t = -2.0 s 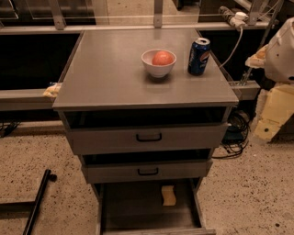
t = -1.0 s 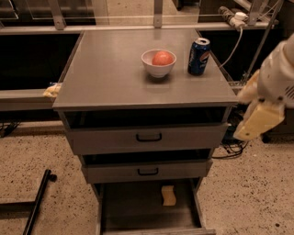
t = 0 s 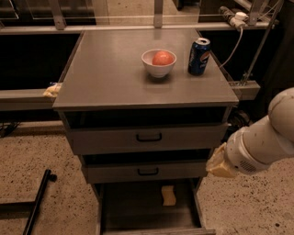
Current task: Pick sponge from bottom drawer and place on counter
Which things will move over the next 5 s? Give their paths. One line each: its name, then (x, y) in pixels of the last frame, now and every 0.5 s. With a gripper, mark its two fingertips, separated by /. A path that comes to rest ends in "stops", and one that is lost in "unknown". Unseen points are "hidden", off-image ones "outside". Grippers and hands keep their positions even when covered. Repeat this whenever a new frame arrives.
robot gripper: (209, 171)/(208, 164) (207, 175)/(207, 169) (198, 193)/(197, 187) (187, 195)/(187, 190) (184, 196)/(184, 191) (184, 198)/(183, 194) (181, 199)/(181, 194) (175, 203)/(175, 198) (172, 208)/(173, 202) (172, 213)/(172, 206) (171, 218)/(171, 210)

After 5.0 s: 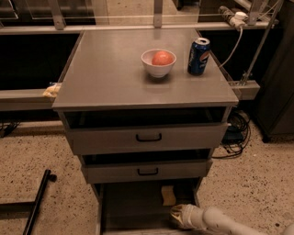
robot gripper: (171, 218)/(171, 210) (166, 220)/(171, 204) (161, 223)/(170, 198) (158, 223)/(170, 193) (158, 220)/(170, 188) (159, 216)/(171, 185) (160, 212)/(174, 184) (162, 210)/(177, 184) (164, 210)/(178, 185) (164, 210)/(177, 186) (164, 209)/(175, 190)

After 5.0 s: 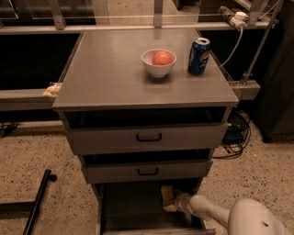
yellow sponge: (168, 196) (167, 195) (169, 196) (171, 199) (173, 197) (174, 196) (174, 196) (177, 194) (178, 189) (179, 187) (181, 177)
robot gripper: (164, 209)/(175, 190) (166, 206)/(173, 191) (167, 208)/(174, 193) (170, 210)/(176, 195) (172, 209)/(178, 193) (173, 208)/(179, 191) (174, 208)/(178, 190) (179, 209)/(181, 188) (181, 204)/(182, 182) (182, 202)/(182, 179) (186, 193)/(185, 168)

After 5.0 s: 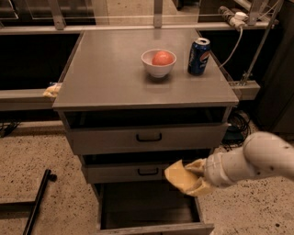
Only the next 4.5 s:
yellow sponge: (181, 177) (189, 142) (195, 105) (190, 95) (184, 80) (183, 68) (185, 63) (186, 64) stops
robot gripper: (186, 193)/(185, 168) (196, 160)/(192, 130) (203, 126)/(198, 92) (196, 115)/(192, 83) (190, 98)/(187, 68) (188, 84)/(186, 57) (190, 78)/(189, 54) (190, 79)/(190, 55) stops

